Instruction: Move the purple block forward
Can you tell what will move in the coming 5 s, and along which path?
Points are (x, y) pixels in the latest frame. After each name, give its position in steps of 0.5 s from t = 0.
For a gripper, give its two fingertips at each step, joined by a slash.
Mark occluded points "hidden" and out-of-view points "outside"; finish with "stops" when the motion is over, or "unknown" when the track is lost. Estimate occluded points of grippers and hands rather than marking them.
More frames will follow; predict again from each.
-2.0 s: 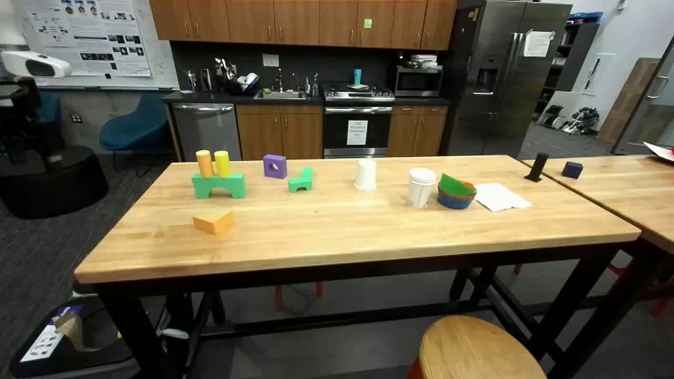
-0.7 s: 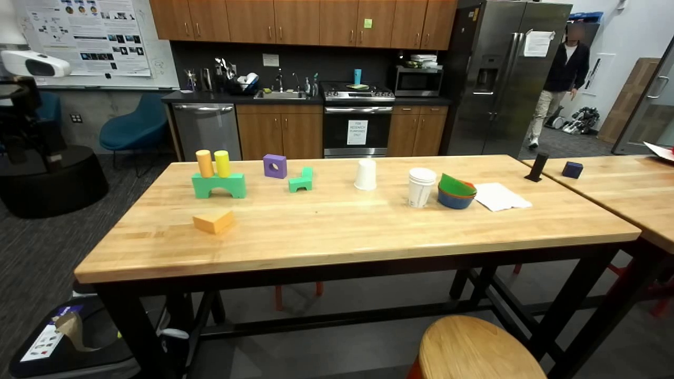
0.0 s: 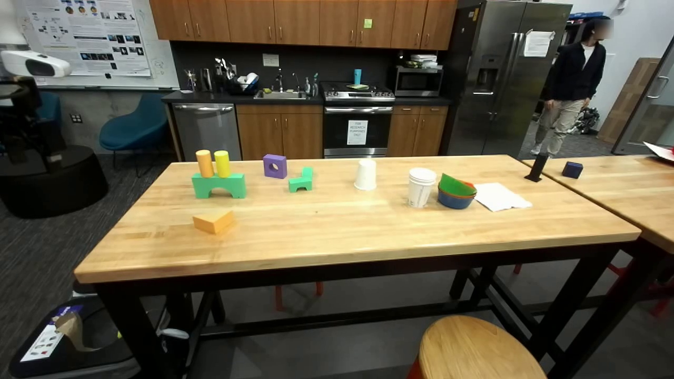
gripper: (56, 174)/(23, 165) (56, 174)/(23, 165) (56, 174)/(23, 165) (56, 174)/(23, 165) (55, 173)/(23, 164) (38, 140)/(17, 128) (81, 112)/(70, 101) (113, 114)/(110, 102) (136, 111)/(138, 98) (140, 110)/(141, 96) (143, 109)/(144, 95)

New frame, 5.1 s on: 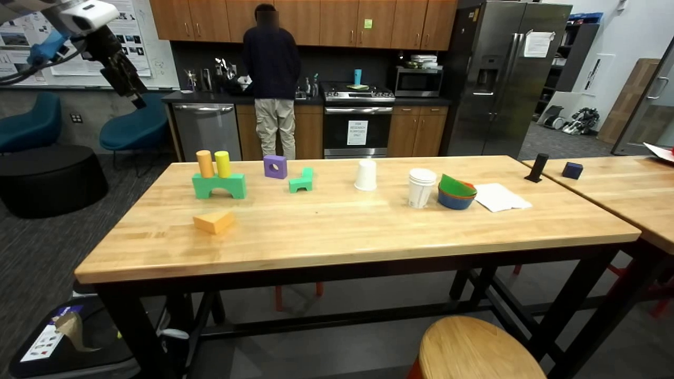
gripper: (145, 108)/(146, 95) (177, 107)/(176, 94) (187, 121)/(185, 110) (203, 129)/(202, 117) (220, 128)/(219, 115) (227, 124)/(226, 111) (235, 126)/(234, 114) (235, 129)/(234, 117) (249, 141)/(248, 129) (258, 144)/(257, 133) (261, 142)/(260, 130)

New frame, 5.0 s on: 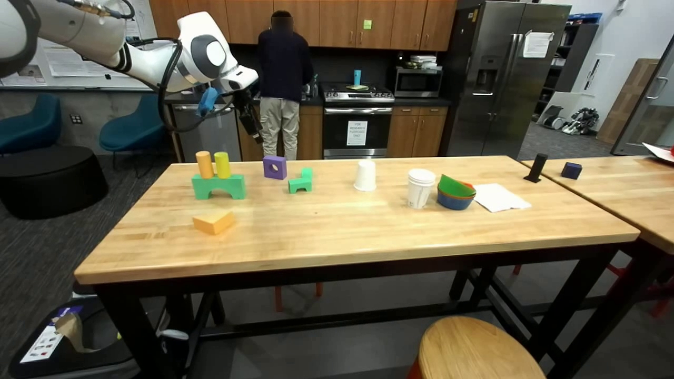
gripper: (261, 142)/(260, 130) (263, 141)/(262, 129) (263, 141)/(262, 129) (263, 141)/(262, 129) (261, 143)/(260, 131) (251, 145)/(250, 134) (256, 143)/(255, 132) (267, 145)/(267, 133) (272, 147)/(272, 135) (272, 152)/(272, 140) (272, 153)/(273, 141)

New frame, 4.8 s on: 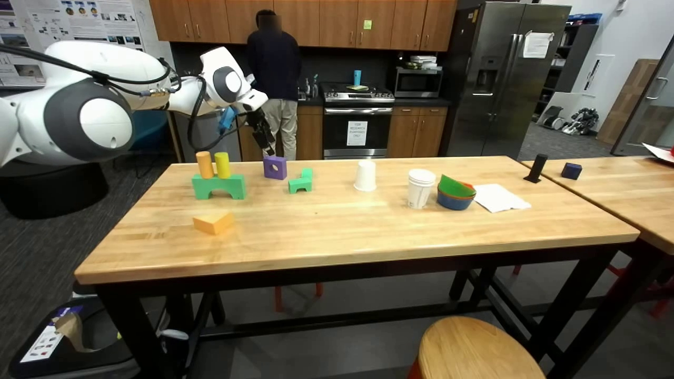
gripper: (272, 153)/(273, 141) (272, 154)/(273, 142) (271, 158)/(272, 146) (271, 159)/(272, 147) stops

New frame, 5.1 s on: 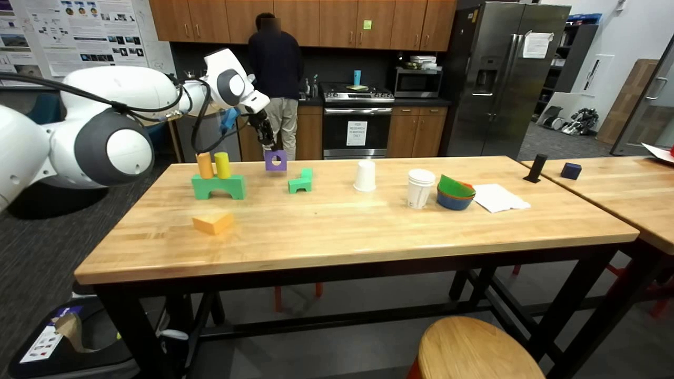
purple block with round hole: (276, 160) (276, 157) (278, 157) (277, 157) (279, 155) (289, 154) (303, 157) (310, 159) (311, 156) (308, 156) (304, 158)
gripper: (275, 149)/(275, 149) (276, 146)/(276, 146) (277, 146)/(277, 146) (277, 145)/(277, 145) (277, 143)/(277, 142) (286, 141)/(286, 141) (304, 145)/(304, 145) (310, 148)/(310, 148) (311, 144)/(311, 143) (308, 143)/(308, 143) (302, 145)/(302, 145)

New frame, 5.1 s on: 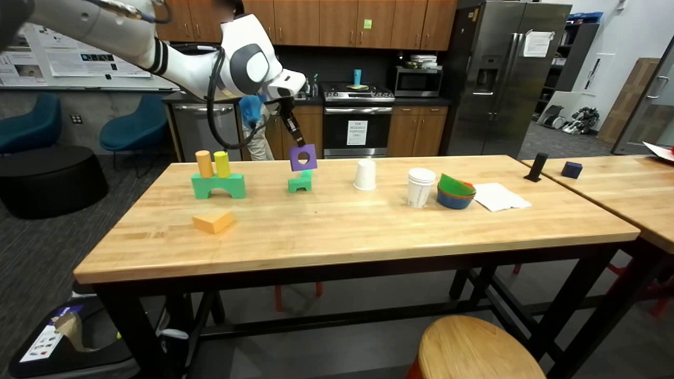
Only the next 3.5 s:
purple block with round hole: (303, 158) (286, 169) (276, 178) (272, 181) (266, 181) (260, 182) (258, 191) (255, 199)
gripper: (302, 145)/(302, 145) (285, 157)/(285, 156) (275, 165)/(275, 165) (272, 170)/(272, 169) (266, 170)/(266, 169) (261, 168)/(261, 168) (260, 172)/(260, 169) (261, 175)/(258, 166)

